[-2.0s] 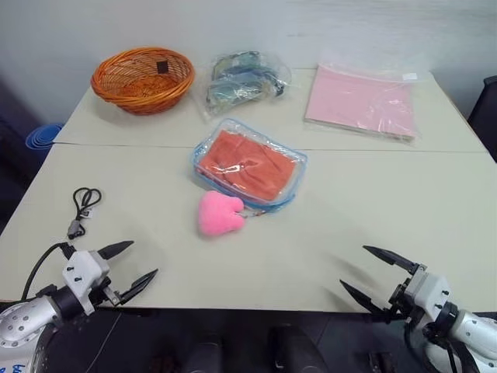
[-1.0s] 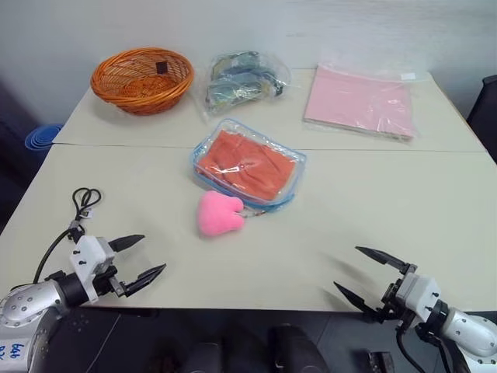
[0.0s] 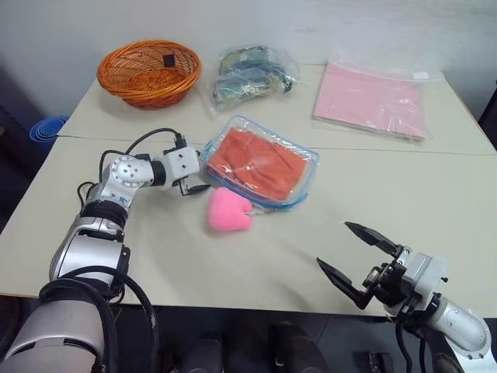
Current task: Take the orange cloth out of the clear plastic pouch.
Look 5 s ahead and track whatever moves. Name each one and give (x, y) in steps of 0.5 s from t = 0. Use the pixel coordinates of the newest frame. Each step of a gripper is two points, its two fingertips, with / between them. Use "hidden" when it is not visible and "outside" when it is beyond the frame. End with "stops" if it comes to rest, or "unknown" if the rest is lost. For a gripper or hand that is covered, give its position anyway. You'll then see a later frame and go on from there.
clear plastic pouch with blue trim: (260, 163) (269, 166) (269, 183) (271, 187) (271, 187) (273, 186) (280, 192) (281, 201) stops
orange cloth: (258, 163) (266, 167) (265, 185) (267, 189) (267, 189) (269, 188) (274, 194) (276, 201) stops
pink plush keychain: (228, 210) (252, 215) (283, 239) (291, 244) (291, 244) (296, 243) (301, 255) (304, 269) (305, 274) (306, 273) (295, 265)
left gripper: (207, 158)/(211, 186) (218, 180)/(219, 183) (228, 214)/(228, 217) (236, 253)/(236, 255) (241, 221)/(242, 243) (252, 218)/(252, 227) (254, 223)/(253, 227) (250, 224)/(247, 234) (249, 212)/(242, 240) (217, 227)/(214, 266) (208, 226)/(209, 265)
right gripper: (344, 222)/(316, 257) (347, 236)/(318, 270) (343, 238)/(315, 271) (342, 240)/(314, 274) (346, 243)/(318, 277) (349, 246)/(320, 280) (356, 252)/(327, 286) (358, 258)/(330, 293) (354, 259)/(328, 296) (324, 262)/(307, 291) (313, 265)/(300, 281)

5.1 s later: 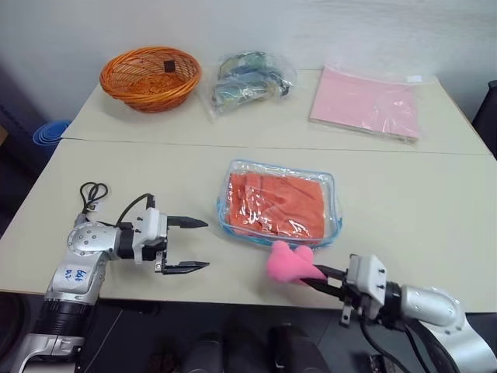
clear plastic pouch with blue trim: (280, 204) (279, 202) (278, 202) (279, 202) (278, 200) (283, 200) (285, 199) (284, 198) (287, 199) (289, 198) (294, 199)
orange cloth: (276, 205) (275, 203) (274, 203) (276, 202) (276, 200) (280, 199) (282, 199) (282, 198) (284, 199) (287, 199) (291, 201)
pink plush keychain: (293, 263) (275, 263) (277, 267) (279, 267) (285, 266) (268, 258) (221, 235) (186, 215) (185, 210) (189, 210) (193, 212)
left gripper: (208, 225)/(210, 263) (215, 223)/(215, 262) (223, 230)/(220, 270) (260, 243)/(252, 285) (291, 256)/(279, 287) (256, 249)/(253, 263) (211, 225)/(212, 241) (176, 202)/(181, 220) (211, 190)/(209, 220) (267, 197)/(260, 225) (270, 203)/(269, 208)
right gripper: (312, 266)/(300, 279) (299, 257)/(290, 279) (339, 234)/(335, 270) (324, 217)/(327, 239) (323, 227)/(326, 232) (327, 230)/(330, 235) (336, 222)/(336, 233) (345, 214)/(342, 231) (351, 227)/(340, 261) (342, 246)/(324, 288) (329, 236)/(309, 276)

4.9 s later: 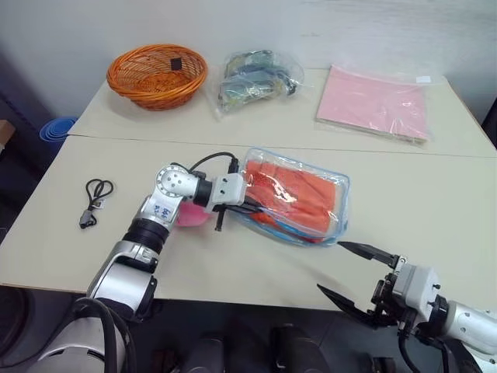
clear plastic pouch with blue trim: (291, 197) (308, 204) (304, 195) (300, 186) (303, 195) (316, 207) (318, 208) (311, 202) (305, 199) stops
orange cloth: (289, 200) (301, 204) (298, 195) (296, 186) (299, 196) (311, 204) (312, 206) (304, 204) (299, 202) (301, 202) (304, 219)
pink plush keychain: (189, 210) (209, 221) (206, 218) (206, 218) (206, 218) (212, 225) stops
left gripper: (264, 206)/(262, 211) (292, 190)/(294, 196) (286, 194)/(288, 199) (287, 195)/(289, 200) (287, 193)/(289, 197) (287, 192)/(290, 197) (287, 189)/(289, 193) (287, 184)/(288, 188) stops
right gripper: (337, 242)/(317, 284) (297, 211)/(276, 245) (301, 206)/(288, 228) (294, 205)/(286, 214) (300, 216)/(297, 220) (310, 221)/(308, 225) (308, 222)/(302, 233) (307, 217)/(296, 236) (310, 210)/(297, 232) (305, 208)/(294, 225) (304, 221)/(299, 226)

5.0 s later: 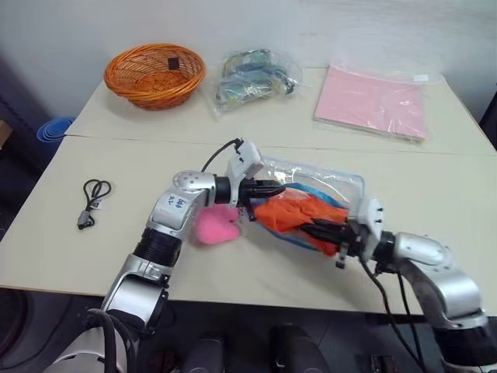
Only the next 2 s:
clear plastic pouch with blue trim: (306, 202) (297, 194) (297, 195) (293, 194) (290, 194)
orange cloth: (304, 219) (338, 291) (447, 186) (436, 223) (433, 222)
left gripper: (283, 184)/(286, 188) (273, 184)/(275, 187) (274, 193)/(276, 196) (257, 196)/(259, 211) (230, 202)/(231, 232)
right gripper: (304, 221)/(299, 226) (373, 251)/(370, 257) (471, 183)/(468, 188) (455, 241)/(444, 260) (455, 231)/(433, 269)

